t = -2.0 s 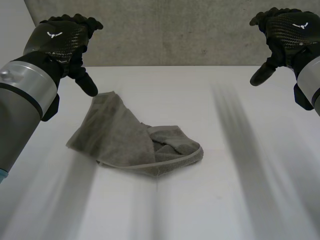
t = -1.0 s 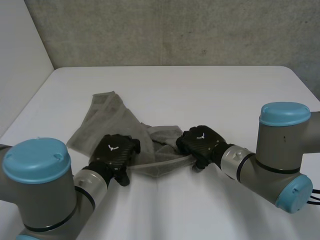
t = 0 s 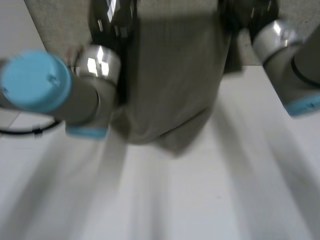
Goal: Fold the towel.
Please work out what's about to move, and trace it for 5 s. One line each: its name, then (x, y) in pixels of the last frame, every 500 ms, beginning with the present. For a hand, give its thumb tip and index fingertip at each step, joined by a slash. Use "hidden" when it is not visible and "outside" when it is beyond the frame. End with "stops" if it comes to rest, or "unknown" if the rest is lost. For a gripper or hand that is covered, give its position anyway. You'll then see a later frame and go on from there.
gray towel: (171, 80) (181, 84) (191, 88) (187, 99) (169, 93) (154, 90) (154, 117) (156, 116) (157, 115) (158, 108) (160, 97)
left robot hand: (131, 31)/(134, 17) (119, 43)/(124, 29) (107, 55)/(115, 40) (107, 62)/(113, 48) (104, 63)/(107, 52) (96, 93)/(100, 82) (98, 141)/(103, 129) (87, 144)/(91, 127) (80, 141)/(82, 126) (78, 117)/(79, 104) (77, 80)/(79, 68)
right robot hand: (227, 26)/(222, 13) (241, 38)/(234, 24) (254, 51)/(246, 36) (245, 57)/(238, 43) (229, 63)/(223, 51) (224, 101)/(217, 91) (225, 145)/(216, 136) (234, 140)/(225, 131) (238, 137)/(229, 127) (239, 112)/(232, 102) (242, 73)/(236, 61)

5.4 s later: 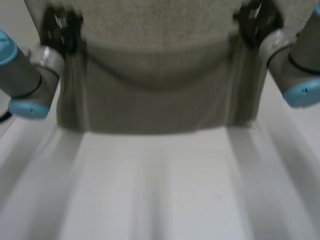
gray towel: (161, 88) (162, 99) (164, 110) (164, 108) (173, 116) (176, 110) (167, 59) (175, 110) (180, 138) (181, 131) (181, 124)
left robot hand: (77, 51)/(79, 39) (78, 87)/(82, 76) (80, 123)/(84, 113) (78, 129)/(83, 118) (60, 105)/(66, 92) (75, 83)/(79, 71) (66, 67)/(70, 53) (71, 124)/(78, 113) (78, 150)/(88, 136) (89, 129)/(99, 104) (99, 107)/(110, 73)
right robot hand: (245, 41)/(239, 29) (244, 89)/(238, 79) (244, 138)/(237, 129) (252, 139)/(247, 128) (294, 93)/(284, 81) (279, 79)/(272, 68) (278, 56)/(270, 43) (292, 123)/(281, 112) (295, 153)/(282, 139) (282, 130)/(270, 104) (269, 107)/(258, 68)

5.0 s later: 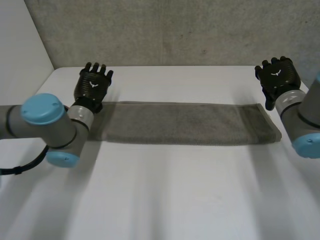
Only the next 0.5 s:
left robot hand: (99, 107)/(110, 73) (100, 126)/(104, 81)
right robot hand: (269, 107)/(258, 68) (270, 134)/(261, 107)

